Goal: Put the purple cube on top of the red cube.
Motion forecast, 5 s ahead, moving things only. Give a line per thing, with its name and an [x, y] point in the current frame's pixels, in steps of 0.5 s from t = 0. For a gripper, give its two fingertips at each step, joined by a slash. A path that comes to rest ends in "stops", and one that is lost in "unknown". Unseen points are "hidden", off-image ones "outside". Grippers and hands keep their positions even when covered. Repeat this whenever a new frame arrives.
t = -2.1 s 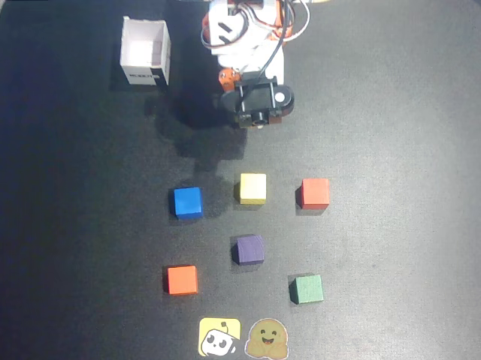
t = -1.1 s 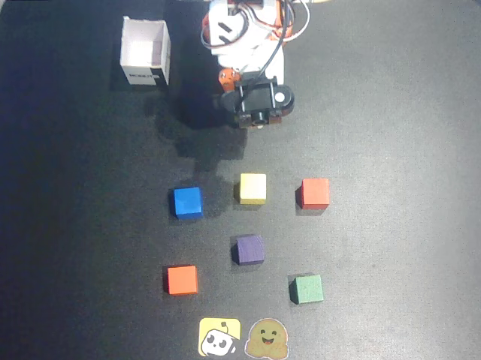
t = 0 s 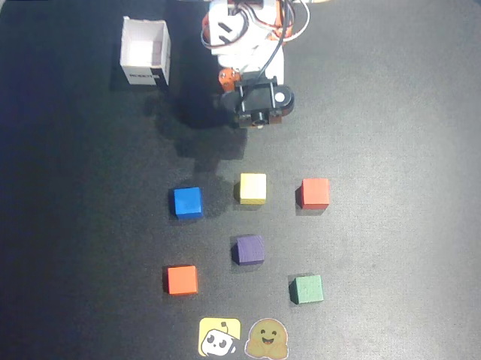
gripper: [249, 135]/[249, 135] [249, 135]/[249, 135] [249, 135]/[249, 135] [249, 135]/[249, 135] [249, 135]/[249, 135] [251, 136]/[251, 132] [256, 156]/[254, 140] [259, 209]/[257, 186] [268, 261]/[265, 235] [267, 271]/[263, 245] [265, 269]/[263, 254]

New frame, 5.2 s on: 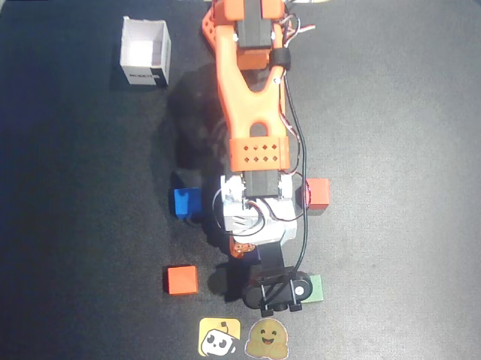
purple cube: [250, 248] [269, 226] [287, 204] [307, 184] [320, 186] stops
gripper: [265, 269]/[263, 255] [265, 263]/[262, 249] [286, 237]/[284, 222] [317, 201]/[313, 188] [336, 199]/[329, 186] [331, 200]/[327, 187] [331, 203]/[329, 190] [333, 204]/[331, 191] [333, 202]/[331, 188] [338, 205]/[333, 184] [328, 185]/[326, 175]

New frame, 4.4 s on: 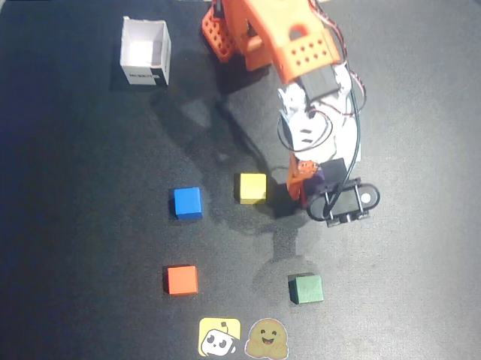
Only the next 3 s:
gripper: [336, 205]/[332, 184] [339, 192]/[335, 174] [272, 164]/[271, 164] [254, 153]/[254, 152] [252, 144]/[252, 144] [246, 135]/[246, 135] [246, 135]/[246, 135]

